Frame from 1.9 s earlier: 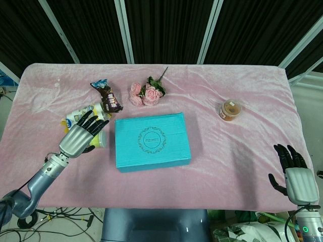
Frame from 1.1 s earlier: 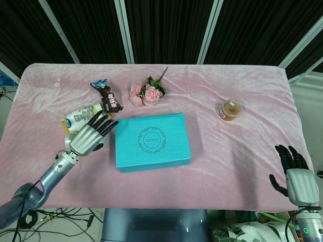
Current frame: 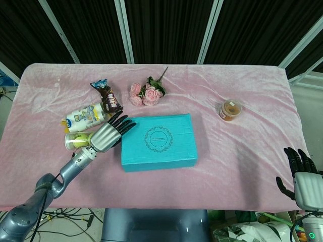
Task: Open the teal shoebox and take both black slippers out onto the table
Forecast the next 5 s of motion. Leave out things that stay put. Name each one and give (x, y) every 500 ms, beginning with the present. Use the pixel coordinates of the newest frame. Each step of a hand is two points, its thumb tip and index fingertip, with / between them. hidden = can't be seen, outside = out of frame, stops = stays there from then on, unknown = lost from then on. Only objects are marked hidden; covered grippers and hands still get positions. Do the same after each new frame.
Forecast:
teal shoebox: (159, 143) (164, 143) (158, 132) (156, 121) (155, 113) stops
left robot hand: (122, 139)/(136, 124) (124, 138)/(136, 124) (121, 133)/(119, 109) (123, 126)/(114, 105) (123, 116)/(113, 101) (116, 119)/(104, 96) (112, 127)/(105, 97) (130, 129)/(131, 101) (149, 130)/(153, 105) (156, 132)/(161, 107) (159, 134)/(164, 108)
right robot hand: (278, 177)/(285, 148) (277, 177)/(283, 148) (277, 178)/(283, 148) (277, 180)/(284, 151) (276, 182)/(284, 153) (275, 181)/(281, 153) (273, 180)/(278, 151) (274, 179)/(280, 151) (278, 180)/(284, 151) (280, 180)/(287, 152) (282, 181)/(290, 153)

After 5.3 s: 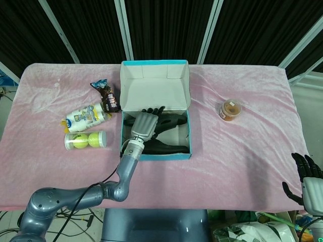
teal shoebox: (155, 110) (157, 111) (161, 110) (161, 111) (158, 114) (158, 116) stops
black slipper: (155, 123) (159, 127) (165, 129) (166, 128) (162, 130) (163, 126) (132, 118) (85, 119) (79, 124) (72, 126) (66, 127)
black slipper: (155, 148) (158, 148) (162, 148) (163, 150) (159, 153) (159, 156) stops
left robot hand: (158, 134)/(165, 107) (160, 134)/(166, 113) (165, 133)/(170, 116) (163, 132)/(169, 115) (158, 133)/(163, 115) (160, 129)/(165, 111) (125, 123)/(130, 102) (80, 125)/(79, 105) (76, 127)/(68, 95) (63, 133)/(48, 94) (48, 140)/(29, 101)
right robot hand: (284, 183)/(292, 154) (284, 183)/(293, 154) (285, 183)/(294, 154) (284, 182)/(293, 153) (282, 182)/(290, 153) (283, 181)/(291, 152) (281, 178)/(289, 149) (277, 175)/(284, 146) (261, 168)/(264, 139) (226, 166)/(222, 135) (189, 167)/(178, 134)

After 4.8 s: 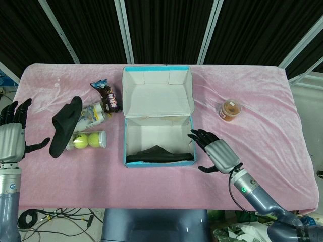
black slipper: (159, 156) (159, 156) (159, 156) (158, 156) (158, 156) (153, 153) (150, 145) (156, 140) (163, 135) (178, 122) (215, 130)
left robot hand: (49, 139)/(30, 99) (46, 142)/(27, 103) (44, 143)/(25, 105) (45, 142)/(26, 105) (42, 144)/(21, 107) (39, 148)/(17, 111) (41, 150)/(21, 115) (44, 151)/(26, 116) (46, 152)/(29, 116) (46, 151)/(27, 115) (40, 154)/(20, 118)
right robot hand: (198, 167)/(188, 135) (176, 166)/(163, 134) (169, 161)/(157, 130) (169, 162)/(155, 132) (169, 162)/(159, 138) (166, 159)/(161, 145) (165, 152)/(160, 137) (169, 145)/(164, 132) (176, 141)/(171, 128) (195, 131)/(193, 115) (228, 140)/(227, 124)

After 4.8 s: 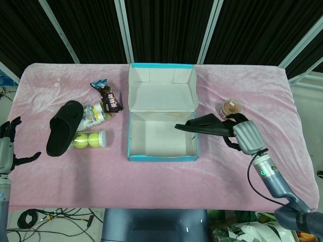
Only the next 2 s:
black slipper: (209, 127) (222, 135) (230, 140) stops
left robot hand: (40, 153)/(20, 117) (40, 156)/(19, 120) (36, 160)/(13, 124) (26, 170)/(4, 135) (19, 179)/(0, 145)
right robot hand: (224, 137)/(224, 122) (235, 144)/(231, 128) (243, 155)/(240, 130) (253, 164)/(256, 131) (267, 165)/(273, 134)

